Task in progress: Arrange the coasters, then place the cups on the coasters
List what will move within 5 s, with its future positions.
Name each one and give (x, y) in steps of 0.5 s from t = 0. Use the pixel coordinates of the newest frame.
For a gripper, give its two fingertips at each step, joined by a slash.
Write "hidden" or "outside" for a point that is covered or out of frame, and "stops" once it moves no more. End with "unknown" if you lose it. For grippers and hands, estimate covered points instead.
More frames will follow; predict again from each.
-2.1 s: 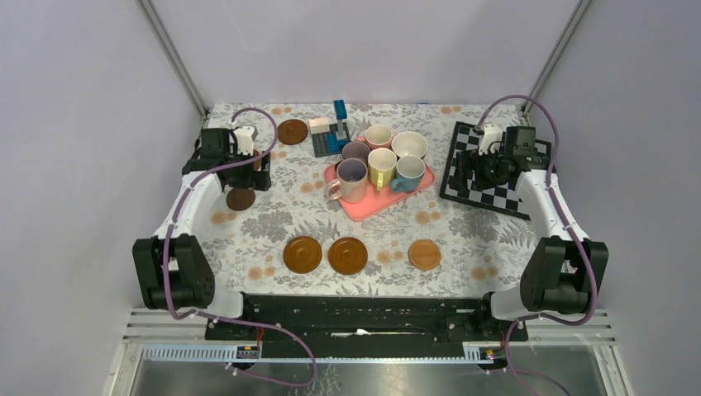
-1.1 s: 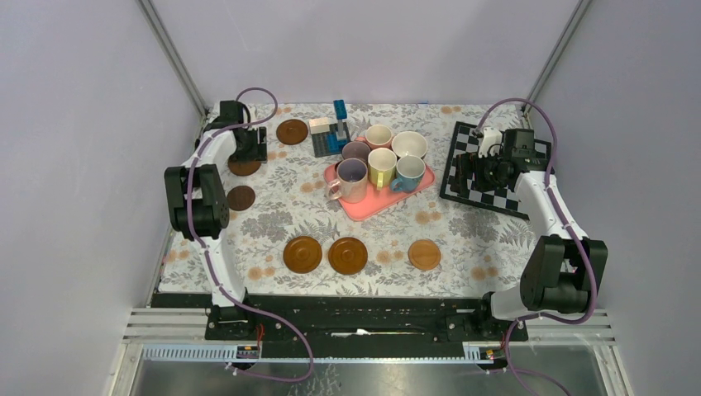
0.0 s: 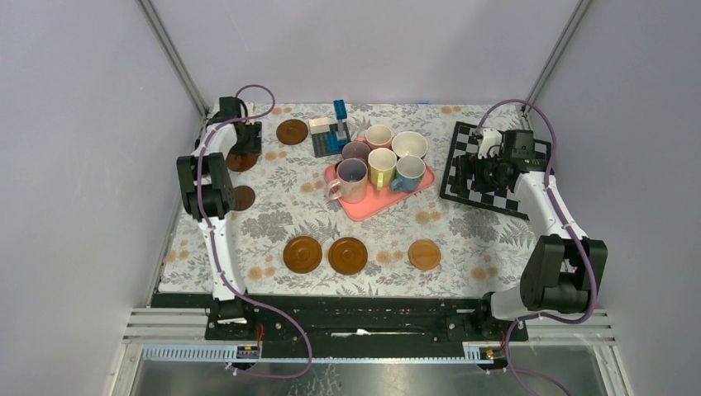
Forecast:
brown wooden coaster: (291, 131) (291, 131) (291, 131) (291, 131) (292, 132) (290, 144) (286, 156) (283, 159) (282, 157) stops
robot's left gripper: (243, 153)/(259, 153) (247, 146)/(266, 146) (260, 123)/(280, 125) (270, 127)/(292, 128) (273, 131)/(290, 133) (276, 143)/(287, 144) (271, 157)/(282, 158) (266, 156)/(278, 157) (265, 153)/(279, 154) (265, 147)/(280, 149) (247, 138)/(273, 142)

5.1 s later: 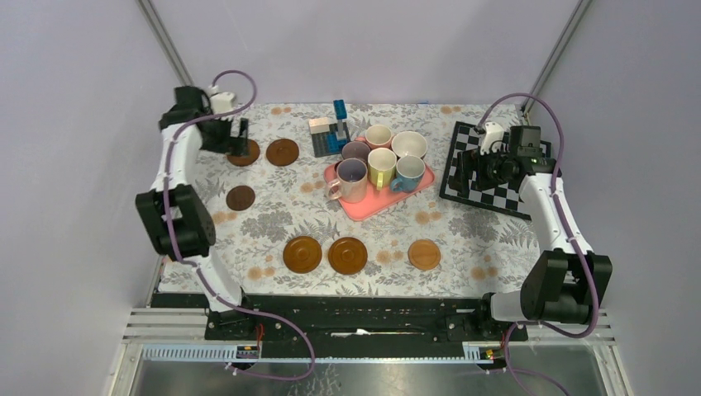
small dark walnut coaster: (240, 198) (240, 198) (240, 198) (236, 208) (227, 232) (228, 241) stops
large glossy brown coaster: (302, 254) (302, 254) (302, 254) (302, 254) (302, 254) (302, 254) (302, 254) (302, 254) (298, 251) (280, 230) (256, 206)
robot's left gripper: (223, 150)/(251, 154) (219, 183)/(244, 186) (232, 182)/(255, 185) (234, 194)/(252, 197) (227, 220)/(245, 224) (247, 203)/(265, 214) (276, 228)/(290, 244) (288, 238)/(299, 257) (292, 238)/(301, 251) (269, 218)/(278, 225) (239, 197)/(250, 201)

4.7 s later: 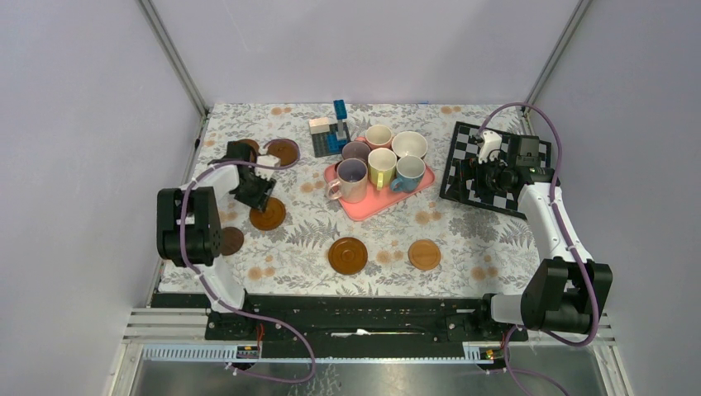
large glossy brown coaster: (267, 213) (247, 199) (241, 196) (237, 195) (237, 195) hidden (237, 195) stops
large glossy brown coaster: (347, 255) (347, 255) (347, 255) (347, 255) (347, 255) (347, 255) (347, 255) (336, 250) (306, 234) (289, 214) (281, 201)
robot's left gripper: (254, 206)/(264, 211) (232, 194)/(243, 197) (224, 190)/(235, 193) (221, 189)/(232, 192) (221, 175)/(237, 178) (305, 194)/(316, 211) (339, 234)/(347, 256) (340, 237)/(346, 253) (297, 222)/(305, 231) (275, 197)/(285, 203) (272, 187)/(282, 192)

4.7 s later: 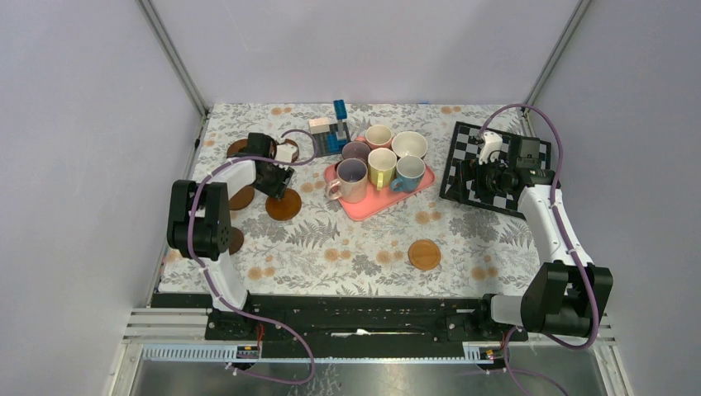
light orange wooden coaster: (424, 255) (424, 255) (424, 255) (424, 255) (424, 255) (424, 255) (424, 255) (421, 255) (406, 258) (374, 260) (334, 252)
robot's left gripper: (272, 192)/(283, 197) (269, 184)/(279, 189) (266, 184)/(277, 189) (264, 160)/(282, 169) (324, 172)/(335, 195) (405, 228)/(409, 251) (419, 227)/(426, 249) (418, 234)/(423, 254) (400, 236)/(405, 254) (368, 244)/(372, 262) (321, 238)/(329, 254)
robot's right gripper: (447, 194)/(471, 187) (448, 194)/(472, 188) (448, 194)/(472, 188) (448, 194)/(472, 188) (447, 188)/(471, 182) (465, 177)/(489, 178) stops

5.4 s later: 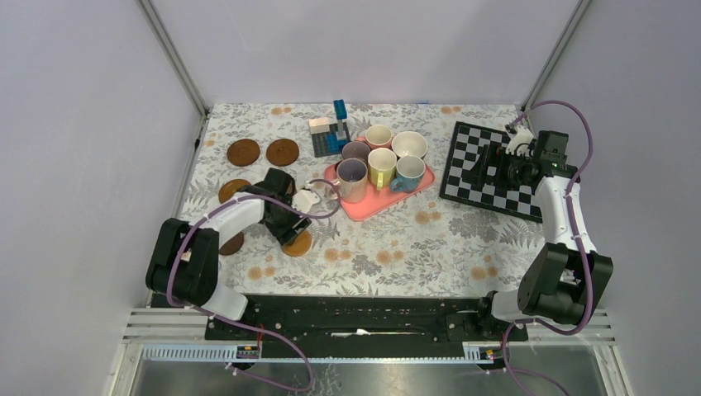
light orange wooden coaster: (296, 242) (281, 241) stops
robot's left gripper: (281, 229)/(291, 243) (258, 226)/(270, 239) (256, 212)/(269, 224) (216, 224)/(236, 234) (210, 235)/(228, 243) (215, 235)/(230, 242) (218, 237)/(232, 243) (222, 237)/(235, 243) (228, 238)/(240, 244) (228, 233)/(241, 238) (206, 230)/(222, 235)

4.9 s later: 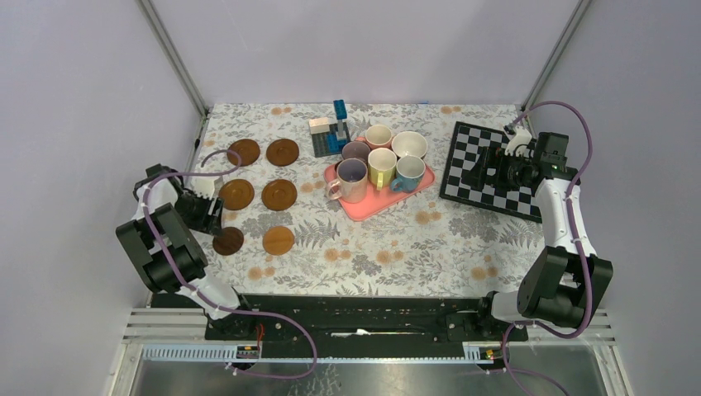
tall pearly pink mug: (350, 180) (350, 180) (350, 180) (350, 180) (350, 180) (350, 180) (352, 180) (354, 180) (356, 180) (342, 179) (317, 165)
robot's left gripper: (206, 230)/(222, 234) (211, 239)/(226, 243) (214, 239)/(228, 243) (203, 218)/(223, 223) (247, 178)/(268, 193) (311, 183)/(325, 199) (334, 187)/(343, 199) (339, 193)/(344, 198) (340, 193)/(344, 197) (330, 187)/(334, 190) (299, 172)/(304, 175)
robot's right gripper: (462, 180)/(485, 181) (462, 180)/(485, 181) (462, 180)/(485, 181) (462, 180)/(485, 181) (462, 182)/(485, 183) (461, 183)/(483, 184) (461, 184)/(483, 183) (460, 185)/(483, 184) (459, 184)/(482, 184) (437, 167)/(458, 169) (410, 154)/(432, 158)

